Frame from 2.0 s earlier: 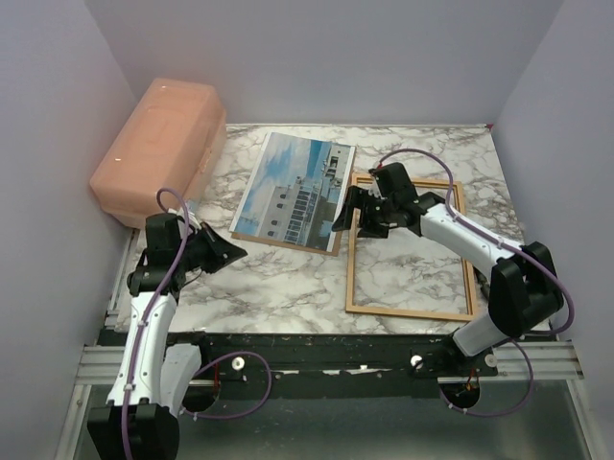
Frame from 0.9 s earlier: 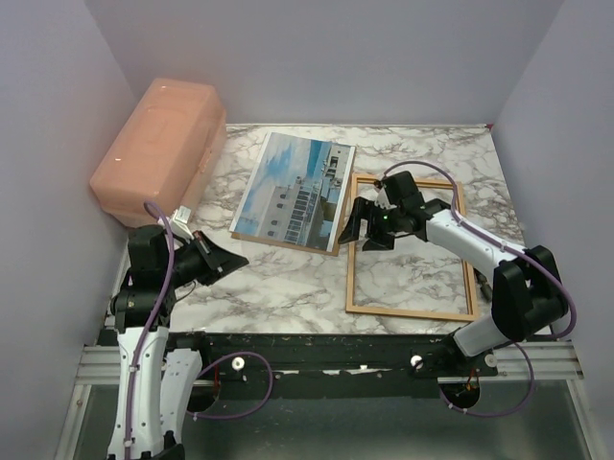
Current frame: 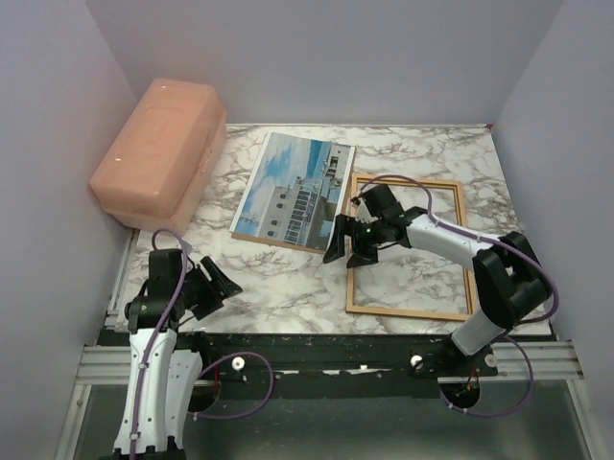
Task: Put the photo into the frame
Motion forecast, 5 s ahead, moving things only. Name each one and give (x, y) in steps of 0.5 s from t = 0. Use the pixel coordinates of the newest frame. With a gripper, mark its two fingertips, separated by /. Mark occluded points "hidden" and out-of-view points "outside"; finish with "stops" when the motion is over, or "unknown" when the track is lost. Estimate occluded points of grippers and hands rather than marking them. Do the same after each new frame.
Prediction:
clear plastic sheet: (272, 257) (272, 257) (272, 257) (272, 256) (272, 255) (274, 238) (293, 200) (363, 166) (446, 142) (459, 149) (460, 148)
robot's left gripper: (223, 301)/(240, 288) (246, 289)/(254, 282) (243, 288)/(252, 282) (245, 287)/(251, 284) (246, 287)/(251, 284) (244, 281)/(255, 275) (244, 261)/(270, 249) (294, 265)/(321, 259) (340, 271)/(365, 270) (347, 267)/(370, 265) (358, 266)/(370, 264)
robot's right gripper: (325, 260)/(347, 265) (317, 254)/(340, 258) (312, 253)/(335, 258) (309, 257)/(328, 266) (308, 251)/(319, 259) (315, 257)/(315, 257) (337, 217)/(337, 217) (379, 188)/(379, 189) (427, 186)/(427, 186) (436, 189)/(436, 189) (440, 187)/(440, 187)

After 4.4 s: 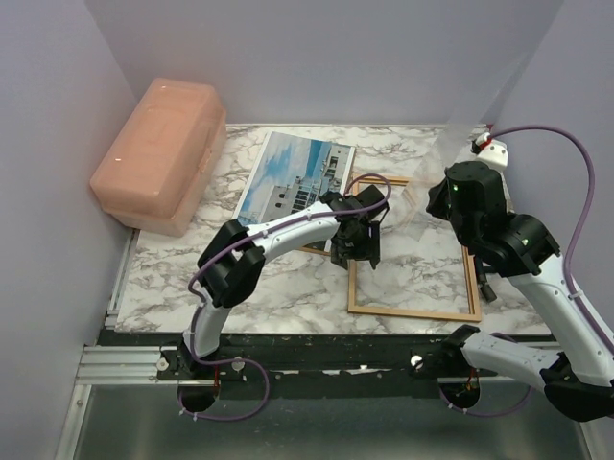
wooden picture frame: (412, 244) (410, 244) (408, 244) (408, 244) (408, 244) (406, 246) (401, 237) (365, 251) (353, 259) stops
clear plastic sheet: (459, 149) (460, 148) (461, 146) (461, 146) (461, 146) (461, 146) (451, 146) (418, 148) (390, 162) (364, 194) (339, 230)
robot's left gripper: (348, 266)/(372, 265) (356, 265)/(370, 263) (356, 269)/(373, 267) (345, 238)/(369, 235) (340, 244)/(354, 243) (349, 246)/(351, 246) (349, 231)/(351, 230) (300, 259)/(302, 259) (279, 264)/(302, 261) (260, 242)/(286, 234) (247, 248)/(272, 238)
robot's right gripper: (435, 189)/(435, 189) (440, 187)/(440, 187) (440, 187)/(441, 187) (440, 188)/(441, 188) (442, 187)/(443, 187) (442, 187)/(443, 187) (436, 188)/(436, 188) (413, 189)/(413, 189) (396, 200)/(396, 201) (367, 214)/(367, 214) (358, 273)/(358, 273)

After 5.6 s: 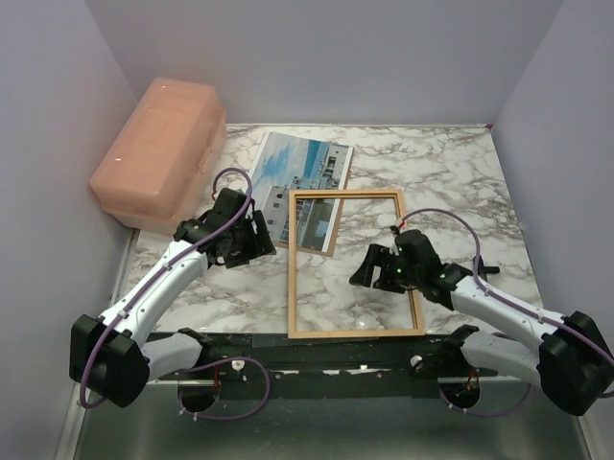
clear plastic sheet: (309, 274) (309, 271) (306, 271) (300, 273) (299, 273) (304, 249) (308, 224) (323, 200) (353, 179) (378, 161) (372, 162)
robot's left gripper: (249, 259)/(273, 250) (248, 262)/(271, 254) (246, 280)/(262, 276) (243, 283)/(254, 281) (244, 283)/(254, 281) (243, 283)/(254, 281) (240, 273)/(264, 268) (269, 259)/(291, 255) (286, 260)/(307, 260) (287, 256)/(299, 257) (285, 254)/(290, 254)
robot's right gripper: (351, 279)/(373, 283) (355, 266)/(374, 273) (349, 267)/(363, 274) (347, 268)/(359, 276) (347, 270)/(353, 276) (344, 261)/(345, 261) (349, 247)/(349, 247) (384, 204)/(385, 204) (417, 195)/(417, 195) (418, 197)/(418, 197) (413, 199)/(413, 199)

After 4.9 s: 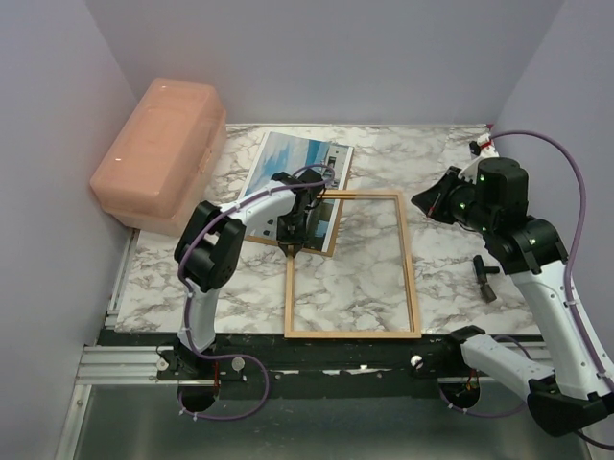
wooden picture frame: (349, 262) (340, 260) (335, 260) stops
clear plastic sheet: (376, 161) (355, 168) (335, 178) (316, 193) (310, 209) (309, 217) stops
robot's left gripper: (288, 254)/(292, 254) (273, 254)/(278, 254) (262, 248)/(283, 246) (257, 267)/(272, 265) (264, 269)/(272, 268) stops
robot's right gripper: (415, 198)/(415, 198) (400, 200)/(400, 201) (386, 202)/(387, 202) (370, 205)/(370, 205) (364, 214)/(365, 214) (362, 221)/(362, 221) stops

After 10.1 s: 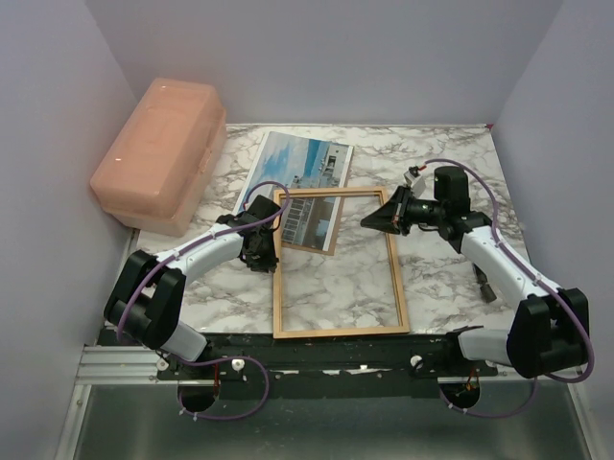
clear plastic sheet: (313, 225) (313, 220) (313, 220) (314, 223) (318, 230) (319, 235) (319, 236) (326, 246) (330, 252) (333, 258) (334, 261)
robot's right gripper: (362, 223)/(362, 223) (363, 216)/(363, 216) (363, 216)/(363, 216) (364, 215)/(364, 215) (366, 224)/(366, 224) (365, 227)/(365, 228) (363, 227)/(363, 227) (365, 233)/(365, 233) (369, 238)/(370, 239) (364, 249)/(370, 254) (358, 247)/(374, 259)

